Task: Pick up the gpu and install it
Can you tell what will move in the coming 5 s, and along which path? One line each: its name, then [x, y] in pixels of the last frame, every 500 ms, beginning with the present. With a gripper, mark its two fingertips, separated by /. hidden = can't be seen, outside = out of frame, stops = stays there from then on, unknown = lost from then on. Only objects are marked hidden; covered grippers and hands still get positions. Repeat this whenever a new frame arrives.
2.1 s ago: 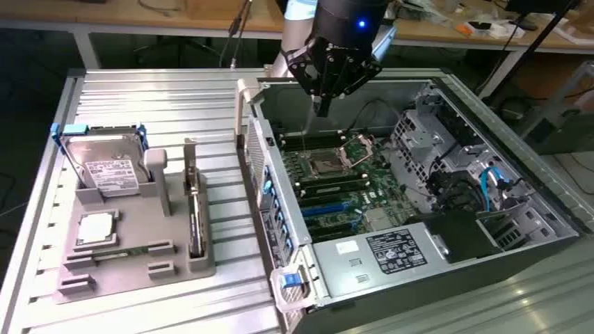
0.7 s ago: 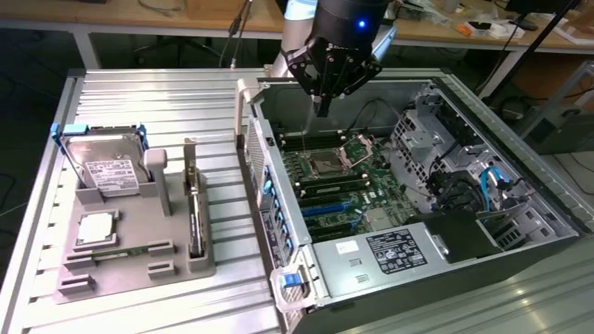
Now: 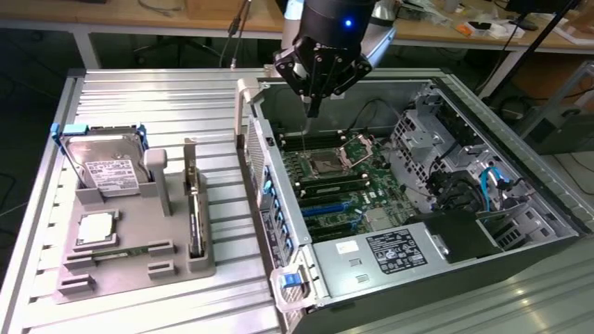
gripper: [309, 112]/[309, 112] [304, 113]/[304, 113] [301, 113]/[301, 113] [301, 113]/[301, 113] [299, 113]/[299, 113] [296, 113]/[296, 113] [291, 114]/[291, 114] [285, 114]/[284, 114] [277, 115]/[276, 115] [270, 115]/[270, 115] [267, 115]/[267, 115]

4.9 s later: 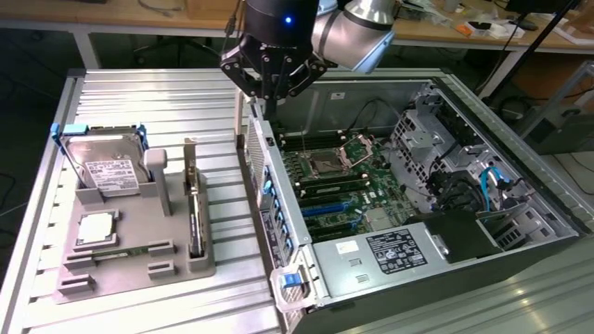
gripper: [268, 115]/[268, 115] [265, 115]/[265, 115] [264, 115]/[264, 115] [260, 116]/[259, 116] [255, 116]/[255, 116] [252, 116]/[252, 116] [251, 117]/[250, 117] [249, 117]/[249, 117] [248, 117]/[247, 117] [242, 117]/[242, 117] [237, 118]/[237, 118]

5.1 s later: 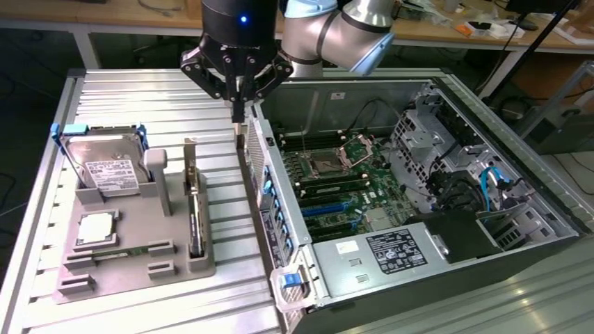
gripper: [237, 118]/[236, 118] [233, 118]/[233, 118] [231, 118]/[230, 118] [228, 118]/[228, 118] [226, 118]/[226, 118] [224, 119]/[223, 119] [221, 119]/[221, 119] [218, 119]/[218, 119] [215, 119]/[215, 119] [210, 120]/[210, 120] [202, 121]/[201, 121]

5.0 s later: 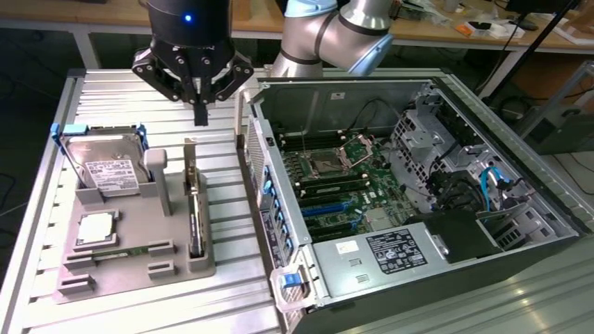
gripper: [202, 121]/[201, 121] [196, 122]/[195, 122] [193, 126]/[193, 126] [191, 132]/[191, 132] [189, 139]/[189, 139] [187, 146]/[187, 146] [186, 153]/[185, 153] [184, 158]/[183, 158] stops

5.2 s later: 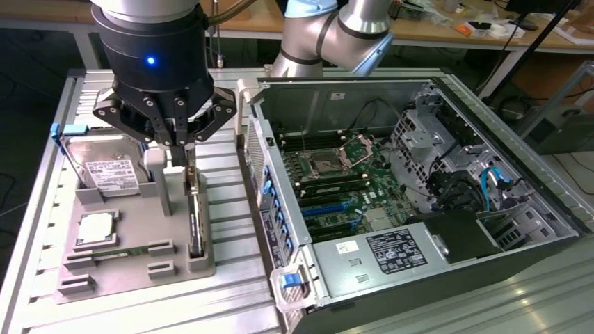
gripper: [180, 161]/[180, 161] [180, 162]/[180, 162] [181, 165]/[180, 165] [181, 168]/[181, 168] [182, 171]/[182, 171] [183, 173]/[182, 173] [183, 173]/[182, 173] [183, 173]/[182, 174] [183, 173]/[182, 174] [189, 173]/[177, 174] [196, 172]/[168, 174]

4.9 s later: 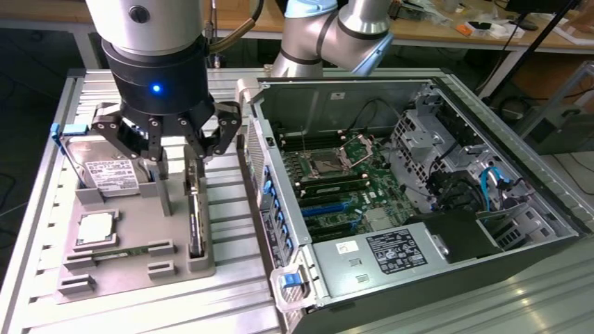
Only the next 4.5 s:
gripper: [194, 173]/[171, 174] [201, 171]/[163, 174] [204, 171]/[160, 174] [204, 172]/[161, 175] [204, 176]/[161, 179] [204, 179]/[162, 182] [205, 181]/[163, 185] [205, 184]/[164, 187] [205, 188]/[164, 191] [205, 192]/[165, 195]

